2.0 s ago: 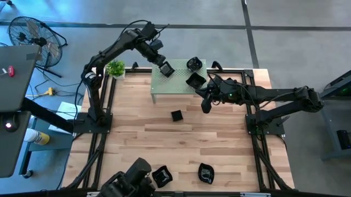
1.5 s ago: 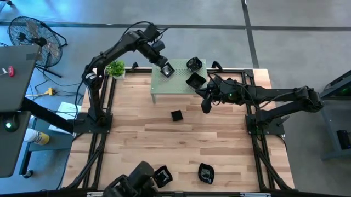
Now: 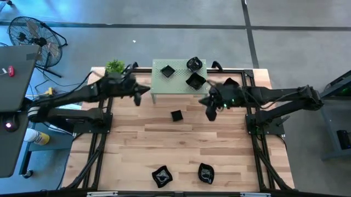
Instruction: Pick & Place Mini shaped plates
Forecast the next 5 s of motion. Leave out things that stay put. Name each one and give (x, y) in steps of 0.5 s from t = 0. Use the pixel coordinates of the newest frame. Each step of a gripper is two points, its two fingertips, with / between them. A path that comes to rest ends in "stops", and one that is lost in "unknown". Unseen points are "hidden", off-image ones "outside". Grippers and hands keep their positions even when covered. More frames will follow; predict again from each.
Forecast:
black rounded mini dish: (206, 173) (206, 173) (206, 173) (206, 174) (200, 171) (202, 150) (210, 117) (214, 123) (215, 126) stops
robot's left gripper: (150, 87)/(150, 87) (141, 93)/(141, 93) (141, 98)/(141, 98) stops
robot's right gripper: (199, 101)/(199, 101) (205, 146)/(205, 146) (207, 170)/(210, 165) (207, 169)/(209, 165) (204, 167)/(204, 167) (196, 143)/(196, 143) (209, 70)/(209, 70) (213, 65)/(213, 65) (219, 106)/(219, 106) (216, 119)/(218, 118) (218, 123)/(219, 122)

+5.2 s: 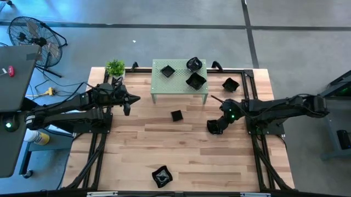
black rounded mini dish: (214, 127) (206, 121) (195, 63) (195, 62) (195, 61) (194, 64) stops
robot's right gripper: (217, 123)/(218, 123) (209, 118)/(209, 118) (202, 67)/(202, 67) (197, 58)/(197, 58) (200, 62)/(200, 62) (200, 60)/(202, 61) (211, 68)/(211, 68) (226, 76)/(227, 76) (231, 75)/(234, 74) (231, 79)/(234, 77) (230, 81)/(232, 80)

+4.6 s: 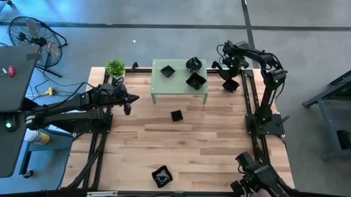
black wavy square bowl: (230, 85) (230, 85) (230, 85) (229, 84) (228, 83) (227, 83) (227, 83) (227, 83) (226, 85) (226, 87) (222, 85)
robot's right gripper: (231, 79)/(234, 78) (231, 81)/(232, 80) (231, 80)/(233, 78) (232, 83)/(233, 82) (232, 77)/(232, 77) (232, 73)/(233, 73) (230, 79)/(233, 77) (223, 79)/(224, 76) (222, 82)/(224, 79) (224, 83)/(224, 82) (227, 82)/(227, 81)

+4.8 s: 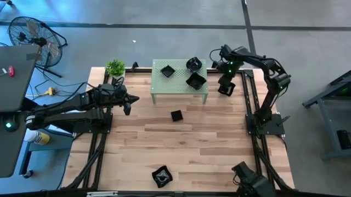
black wavy square bowl: (227, 88) (214, 82) (202, 75) (197, 81) stops
small black square plate: (177, 115) (177, 115) (177, 115) (177, 115) (177, 115) (177, 115) (177, 115) (177, 115) (176, 115) (168, 116) (167, 88)
robot's left gripper: (139, 97)/(139, 97) (139, 97)/(139, 97) (139, 96)/(139, 96) (139, 97)/(139, 97) (139, 97)/(139, 97) (142, 100)/(142, 100) (142, 101)/(142, 101) stops
robot's right gripper: (226, 83)/(226, 82) (229, 73)/(229, 73) (208, 66)/(208, 66) (199, 73)/(200, 73) (200, 72)/(202, 71) (192, 102)/(192, 102) (182, 119)/(183, 119) (179, 116)/(182, 115) (180, 116)/(180, 116) (171, 119)/(172, 119) (169, 86)/(169, 86)

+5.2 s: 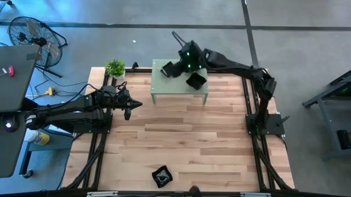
black wavy square bowl: (162, 176) (162, 176) (162, 176) (162, 176) (162, 176) (163, 177) (165, 179) (167, 181) (167, 182) (163, 177) (161, 173)
robot's left gripper: (142, 104)/(142, 104) (142, 104)/(142, 104) (142, 104)/(142, 104) (143, 108)/(143, 108) (152, 119)/(152, 119) (157, 150)/(158, 153) (159, 170)/(161, 174) (158, 173)/(160, 177) (161, 176)/(163, 180) (160, 173)/(160, 174) (172, 134)/(172, 134)
robot's right gripper: (173, 70)/(173, 70) (173, 67)/(173, 66) (172, 67)/(173, 66) (178, 77)/(178, 77) (196, 90)/(196, 90) (211, 94)/(211, 94) stops

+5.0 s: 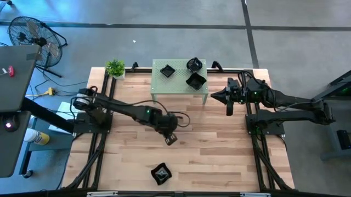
black wavy square bowl: (161, 173) (161, 173) (161, 173) (161, 174) (170, 159) (179, 143) (188, 128) (187, 128) (186, 128) stops
robot's left gripper: (172, 134)/(172, 134) (159, 161)/(159, 161) (157, 167)/(159, 171) (157, 169)/(157, 169) (172, 137)/(173, 137) (182, 127)/(182, 127) (175, 124)/(179, 125) (168, 120)/(168, 120) (154, 117)/(154, 117) (146, 111)/(146, 111) (146, 104)/(146, 104)
robot's right gripper: (210, 96)/(210, 95) (210, 96)/(210, 96) (210, 96)/(210, 96) (211, 97)/(211, 97) (211, 97)/(211, 97) (211, 97)/(211, 97) (211, 103)/(211, 102) (201, 120)/(201, 119) (189, 124)/(191, 121) (189, 123)/(189, 123) (190, 118)/(190, 118)

